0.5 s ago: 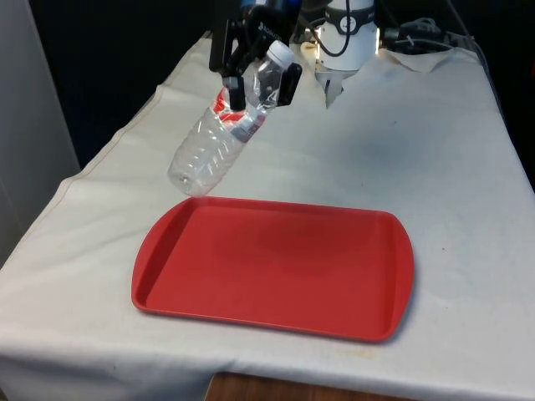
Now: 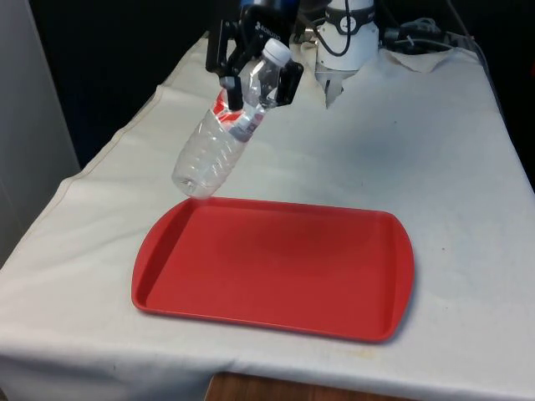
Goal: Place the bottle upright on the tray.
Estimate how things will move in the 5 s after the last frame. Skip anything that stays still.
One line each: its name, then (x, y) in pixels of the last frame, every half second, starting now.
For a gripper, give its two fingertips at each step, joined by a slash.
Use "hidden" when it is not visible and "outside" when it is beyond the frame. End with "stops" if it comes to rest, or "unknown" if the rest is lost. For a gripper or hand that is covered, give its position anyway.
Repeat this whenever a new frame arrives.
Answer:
clear plastic bottle: (228, 128) (229, 130) (230, 133) (229, 135) (230, 136) (231, 140) (233, 151) (235, 164) (236, 168) (239, 172) (245, 181)
black two-finger gripper: (235, 108)/(256, 114) (233, 112)/(254, 117) (230, 116)/(252, 121) (227, 119)/(250, 125) (225, 121)/(248, 128) (223, 125)/(247, 132) (223, 137)/(247, 143) (222, 150)/(247, 156) (223, 155)/(247, 160) (227, 160)/(251, 165) (231, 170)/(255, 174)

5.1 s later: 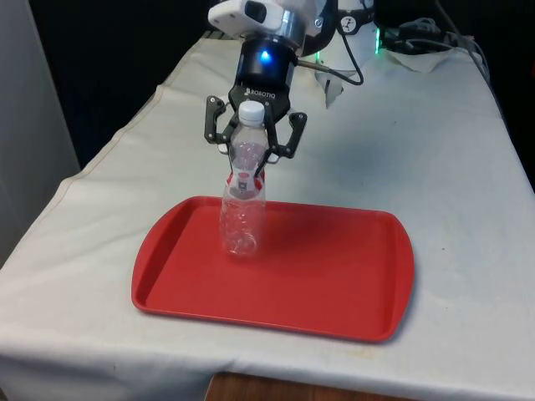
clear plastic bottle: (246, 183) (245, 187) (243, 191) (243, 193) (244, 194) (242, 195) (240, 197) stops
black two-finger gripper: (232, 172)/(256, 176) (230, 175)/(254, 180) (228, 178)/(252, 184) (227, 181)/(251, 187) (228, 181)/(252, 188) (221, 179)/(261, 189) (212, 177)/(272, 189) (208, 175)/(277, 189) (204, 160)/(274, 174) (198, 140)/(271, 155) (190, 112)/(265, 129)

